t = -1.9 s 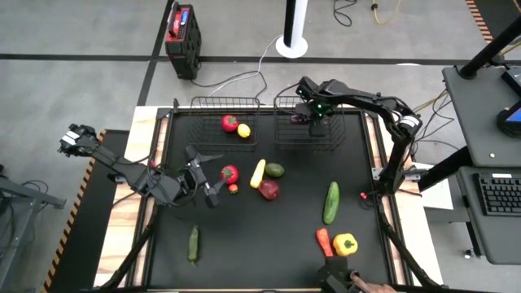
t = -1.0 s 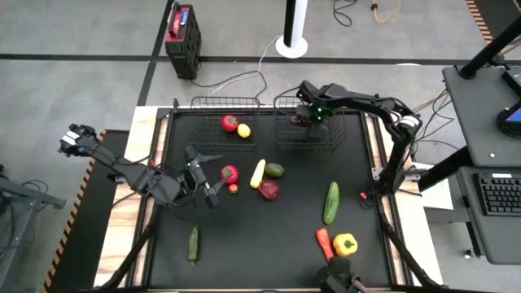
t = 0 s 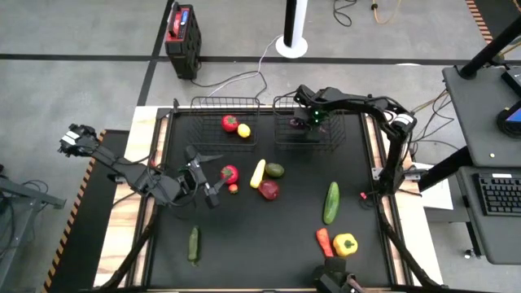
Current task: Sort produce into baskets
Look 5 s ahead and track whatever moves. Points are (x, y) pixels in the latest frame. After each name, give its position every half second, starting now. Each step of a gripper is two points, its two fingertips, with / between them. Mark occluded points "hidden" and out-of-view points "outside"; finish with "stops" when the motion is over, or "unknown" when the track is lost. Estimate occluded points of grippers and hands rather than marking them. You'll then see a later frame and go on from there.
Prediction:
left gripper: (223, 155)/(230, 175) (223, 155)/(230, 175) (223, 155)/(230, 175) (223, 155)/(230, 175) (223, 155)/(230, 175) (223, 155)/(230, 175) (223, 155)/(230, 175) (224, 158)/(230, 178) (228, 166)/(232, 187) (240, 174)/(240, 196) (262, 176)/(257, 197)
right gripper: (311, 131)/(313, 121) (312, 131)/(313, 121) (312, 132)/(314, 122) (313, 133)/(315, 124) (313, 133)/(315, 124) (313, 133)/(314, 124) (312, 135)/(314, 122) (310, 133)/(313, 115) (306, 139)/(309, 118) (298, 160)/(305, 139) (293, 164)/(300, 142)

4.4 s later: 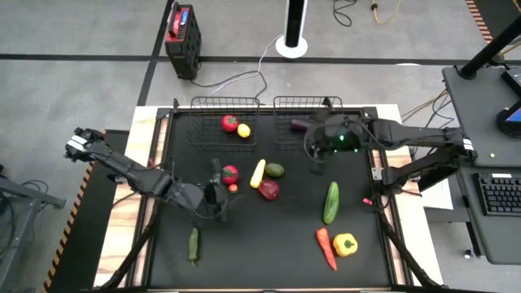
dark red apple: (269, 190) (269, 190) (269, 190) (268, 190) (268, 190) (268, 190) (252, 167) (236, 144) (228, 133) (222, 126) (217, 119)
left gripper: (235, 173)/(237, 195) (260, 175)/(255, 196) (269, 178)/(264, 201) (270, 179)/(265, 200) (271, 180)/(265, 199) (271, 181)/(266, 199) (256, 158)/(251, 176) (240, 135)/(235, 153) (232, 125)/(228, 142) (225, 118)/(223, 134) (218, 112)/(218, 126)
right gripper: (300, 160)/(306, 138) (293, 164)/(300, 142) (293, 164)/(300, 142) (294, 162)/(301, 142) (295, 160)/(303, 141) (296, 159)/(305, 140) (295, 158)/(305, 140) (294, 158)/(304, 139) (292, 158)/(302, 140) (290, 159)/(300, 141) (287, 160)/(299, 142)

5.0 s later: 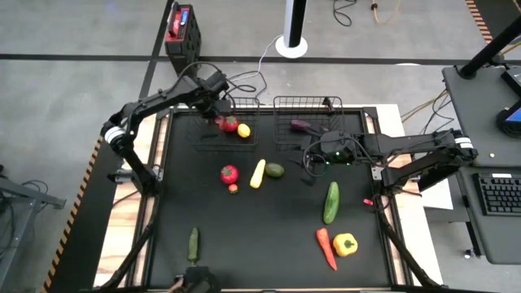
left gripper: (218, 112)/(218, 126) (216, 116)/(216, 132) (215, 119)/(214, 135) (215, 120)/(213, 136) (215, 119)/(213, 136) (215, 119)/(213, 136) (215, 117)/(212, 137) (220, 110)/(214, 132) (227, 121)/(222, 143) (230, 152)/(226, 173) (236, 156)/(233, 177)
right gripper: (287, 160)/(299, 142) (287, 160)/(299, 142) (287, 160)/(299, 142) (287, 160)/(299, 142) (287, 160)/(299, 142) (287, 160)/(299, 142) (287, 160)/(299, 142) (287, 160)/(299, 142) (287, 161)/(297, 144) (300, 178)/(302, 159) (324, 197)/(313, 179)

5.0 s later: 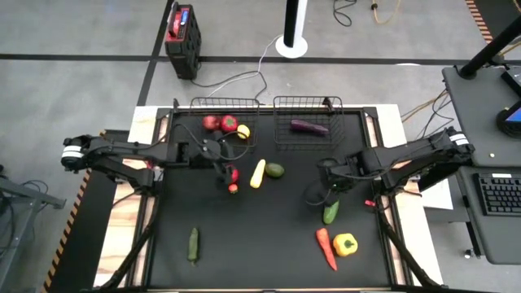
large green cucumber: (331, 203) (331, 203) (332, 204) (332, 204) (330, 202) (317, 189) (304, 175) (300, 128) (304, 126) (309, 125) (312, 124)
left gripper: (236, 156)/(233, 177) (234, 155)/(231, 177) (230, 155)/(228, 177) (226, 155)/(225, 177) (223, 155)/(222, 177) (223, 156)/(223, 178) (223, 157)/(223, 179) (220, 168)/(223, 190) (216, 169)/(220, 190) stops
right gripper: (324, 197)/(313, 179) (337, 203)/(318, 193) (338, 202)/(321, 196) (339, 201)/(324, 200) (336, 199)/(324, 200) (319, 190)/(316, 184) (302, 181)/(308, 168) (298, 137)/(306, 124) (303, 134)/(309, 121) (308, 131)/(312, 118) (310, 131)/(313, 118)

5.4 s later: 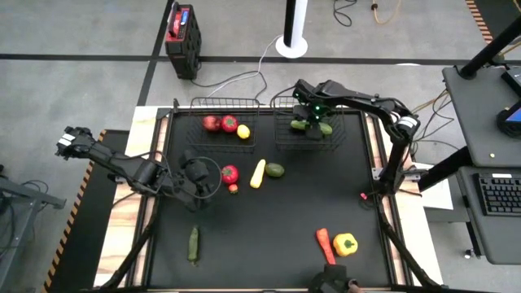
large green cucumber: (312, 126) (312, 126) (310, 133) (307, 140) stops
left gripper: (212, 169)/(217, 190) (212, 169)/(217, 190) (212, 169)/(217, 190) (212, 169)/(217, 190) (218, 171)/(225, 191) (224, 174)/(233, 193) (226, 180)/(239, 196) (225, 182)/(240, 196) (223, 184)/(240, 195) stops
right gripper: (311, 133)/(313, 120) (311, 133)/(313, 120) (310, 133)/(313, 117) (310, 133)/(313, 114) (307, 133)/(311, 113) (302, 141)/(306, 120) (297, 160)/(301, 139) (295, 168)/(298, 147) (293, 172)/(297, 151) stops

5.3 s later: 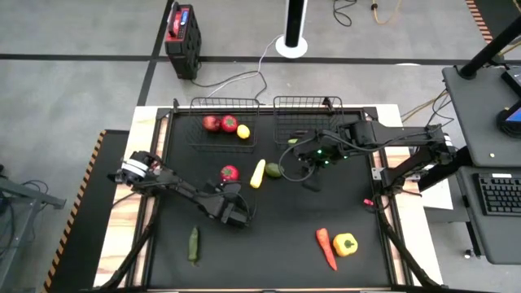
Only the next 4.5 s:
small red strawberry: hidden hidden hidden (229, 191) (222, 167) (216, 141) (214, 134) (218, 146) (222, 147) (222, 147)
left gripper: (228, 186)/(237, 191) (228, 186)/(237, 191) (229, 191)/(236, 198) (227, 186)/(232, 195) (222, 162)/(223, 172) (218, 137)/(216, 146) (218, 120)/(210, 132) (223, 121)/(211, 140) (224, 135)/(217, 155) (220, 151)/(217, 173)
right gripper: (293, 173)/(296, 152) (293, 173)/(296, 152) (293, 173)/(296, 152) (293, 173)/(296, 152) (293, 175)/(296, 154) (293, 178)/(295, 158) (293, 181)/(294, 160) (293, 182)/(293, 162) (299, 196)/(295, 176) (310, 220)/(301, 201)

